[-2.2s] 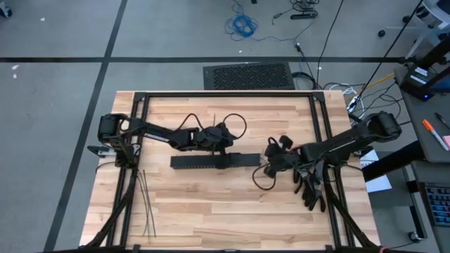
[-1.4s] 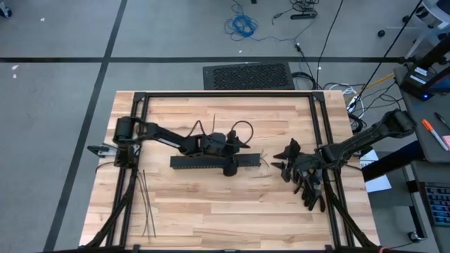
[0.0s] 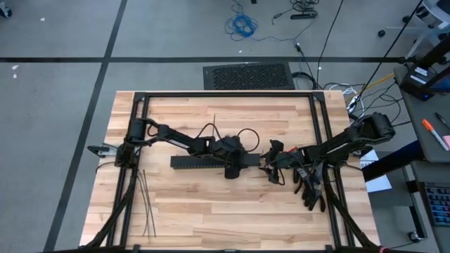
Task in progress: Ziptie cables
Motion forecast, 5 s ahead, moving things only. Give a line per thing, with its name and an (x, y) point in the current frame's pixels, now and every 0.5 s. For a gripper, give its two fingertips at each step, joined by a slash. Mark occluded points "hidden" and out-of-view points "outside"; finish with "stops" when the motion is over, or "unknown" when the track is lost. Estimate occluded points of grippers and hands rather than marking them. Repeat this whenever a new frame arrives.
robot's left gripper: (248, 154)/(248, 168) (243, 158)/(243, 171) (240, 160)/(240, 173) (241, 158)/(240, 171) (246, 152)/(245, 166) (246, 151)/(246, 164) (246, 149)/(246, 162) (249, 150)/(250, 163) stops
robot's right gripper: (259, 168)/(260, 157) (260, 166)/(261, 155) (256, 166)/(257, 154) (256, 164)/(256, 156) (256, 164)/(257, 157) (256, 164)/(257, 157) (256, 164)/(257, 157) (257, 165)/(257, 158) (258, 163)/(258, 155) (266, 160)/(267, 151) (264, 161)/(264, 161)

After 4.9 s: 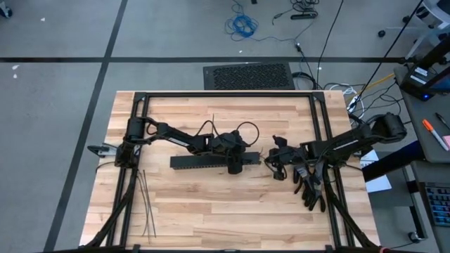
robot's left gripper: (249, 148)/(250, 161) (249, 149)/(250, 162) (246, 155)/(246, 168) stops
robot's right gripper: (264, 160)/(264, 159) (262, 163)/(262, 161) (259, 168)/(259, 152) (257, 173)/(257, 160) (257, 175)/(257, 162) (257, 178)/(257, 166) (259, 167)/(263, 155) (262, 171)/(268, 158) (257, 169)/(261, 156) (256, 170)/(258, 158) (256, 167)/(257, 159)

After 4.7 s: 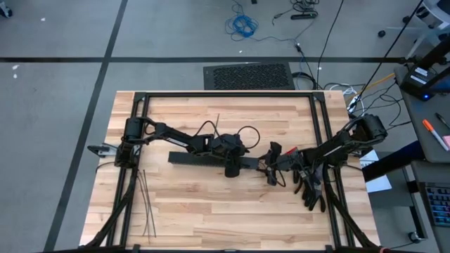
black slotted cable duct: (213, 160) (213, 166) (212, 167) (211, 168) stops
black zip tie: (214, 137) (208, 142) stops

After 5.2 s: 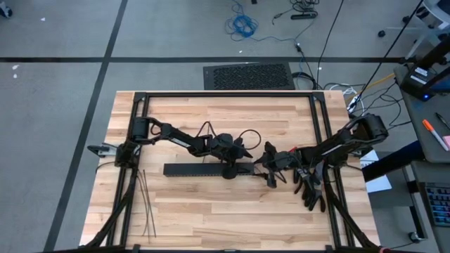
robot's left gripper: (251, 159)/(248, 172) (252, 159)/(249, 172) (252, 159)/(249, 172) (252, 159)/(250, 172) (251, 154)/(249, 167) (248, 142)/(248, 157) (225, 131)/(225, 148) (205, 133)/(206, 149) (186, 136)/(187, 151) (182, 136)/(183, 151) (173, 131)/(175, 145)
robot's right gripper: (253, 174)/(252, 163) (254, 175)/(254, 162) (252, 175)/(252, 165) (252, 175)/(252, 165) (252, 177)/(252, 165) (255, 179)/(254, 166) (270, 165)/(268, 149) (287, 133)/(292, 119) (277, 148)/(280, 135) (274, 147)/(276, 134) (276, 140)/(278, 125)

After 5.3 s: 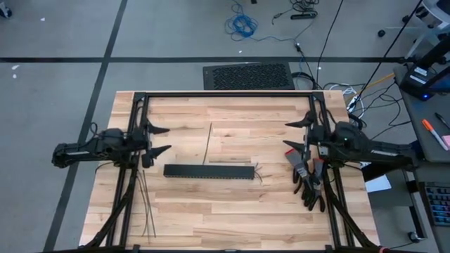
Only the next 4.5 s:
robot's right gripper: (283, 141)/(284, 125) (285, 142)/(286, 127) (277, 146)/(280, 133) (274, 148)/(276, 135) stops

